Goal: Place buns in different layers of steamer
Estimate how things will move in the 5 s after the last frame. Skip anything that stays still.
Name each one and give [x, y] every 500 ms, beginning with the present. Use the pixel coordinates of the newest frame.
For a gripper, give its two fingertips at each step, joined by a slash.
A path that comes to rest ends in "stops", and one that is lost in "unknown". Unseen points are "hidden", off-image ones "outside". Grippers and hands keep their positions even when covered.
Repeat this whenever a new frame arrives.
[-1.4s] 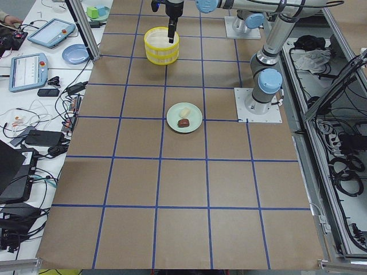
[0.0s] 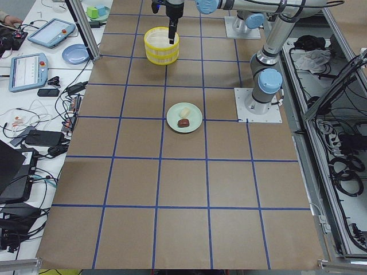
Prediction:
yellow steamer layer: [162, 41] [162, 39] [161, 38] [161, 36] [163, 29] [165, 21] [167, 13] [169, 12] stops
white bun: [185, 112] [185, 112] [185, 112] [185, 112] [185, 112] [185, 112] [185, 112] [185, 112] [185, 112] [180, 109] [174, 105]
robot's left gripper: [172, 44]/[174, 33] [172, 45]/[174, 34] [175, 48]/[177, 37] [177, 54]/[178, 43] [180, 82]/[180, 69] [185, 96]/[180, 85] [188, 106]/[181, 95] [190, 113]/[183, 103] [191, 115]/[185, 106] [191, 115]/[186, 108] [184, 111]/[183, 110]
robot's right gripper: [169, 6]/outside [165, 30]/[166, 23] [165, 34]/[166, 32] [165, 28]/[165, 27] [165, 12]/[165, 11] [166, 3]/[166, 2] [167, 4]/[167, 3] [169, 4]/[169, 3] stops

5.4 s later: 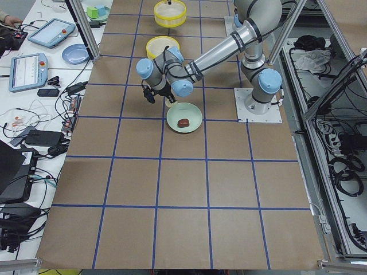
yellow steamer layer: [170, 13] [170, 13] [170, 13] [170, 14] [168, 19] [167, 24] [165, 29] [163, 35] [162, 41] stops
robot's left gripper: [175, 100]/[174, 99] [161, 67]/[161, 66] [162, 45]/[161, 44] [163, 42]/[163, 41] [166, 43]/[161, 37] [163, 47]/[155, 36] [161, 68]/[157, 56] [171, 93]/[169, 80] [187, 116]/[185, 102] [189, 123]/[187, 110] [188, 127]/[186, 114]
robot's right gripper: [170, 5]/[170, 5] [170, 6]/[170, 5] [170, 6]/[170, 5] [170, 5]/[170, 5] [170, 6]/[170, 5] [169, 8]/[169, 8] [169, 21]/[169, 21] [167, 31]/[167, 31] [165, 33]/[165, 32] stops

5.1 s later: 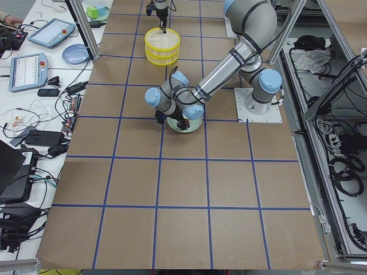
brown bun: [183, 123] [179, 120] [173, 113] [162, 98] [160, 87] [160, 81] stops
robot's left gripper: [188, 127]/[185, 114] [185, 123]/[184, 119] [176, 116]/[176, 113] [165, 100]/[164, 97] [163, 89]/[163, 87] [162, 83]/[162, 82] stops

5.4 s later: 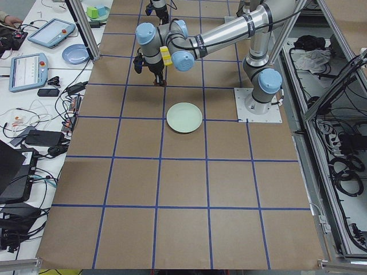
brown bun: [160, 83] [159, 81] [159, 78] [153, 54] [156, 43] [160, 33] [162, 33] [162, 40] [162, 35] stops
robot's left gripper: [162, 85]/[162, 84] [162, 85]/[162, 84] [161, 83]/[161, 82] [154, 60]/[154, 58] [160, 40]/[160, 38] [163, 33]/[163, 31] [164, 36]/[164, 30] [163, 36]/[163, 24] [162, 36]/[162, 23] [158, 44]/[157, 32] [162, 48]/[163, 38]
robot's right gripper: [167, 34]/[168, 33] [166, 33]/[166, 32] [166, 15]/[169, 8] outside outside stops

